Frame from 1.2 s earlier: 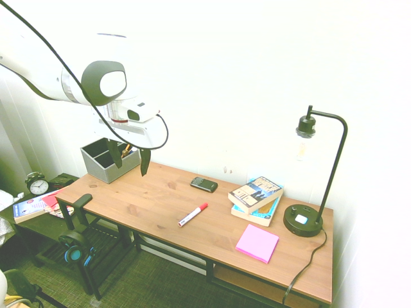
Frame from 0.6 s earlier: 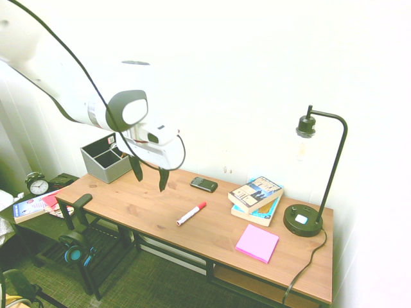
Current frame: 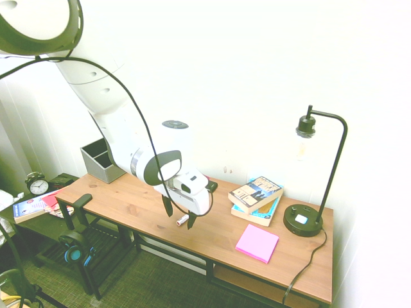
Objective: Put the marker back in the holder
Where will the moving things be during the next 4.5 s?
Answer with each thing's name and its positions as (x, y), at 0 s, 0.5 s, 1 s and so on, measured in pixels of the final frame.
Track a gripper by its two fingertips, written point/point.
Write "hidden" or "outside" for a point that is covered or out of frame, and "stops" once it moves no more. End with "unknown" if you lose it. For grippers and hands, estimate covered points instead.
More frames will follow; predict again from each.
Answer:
white marker with red cap: (191, 214) (192, 214) (192, 214) (192, 215) (170, 192) (135, 157) (112, 151) (100, 153) (102, 156) (106, 161)
gripper: (190, 227)/(172, 215) (192, 227)/(174, 216) (196, 223)/(183, 215) (193, 222)/(186, 218) (186, 219)/(185, 217) (139, 169)/(137, 167) (100, 148)/(99, 146) (97, 151)/(97, 149) (98, 158)/(98, 156) (101, 162)/(101, 160)

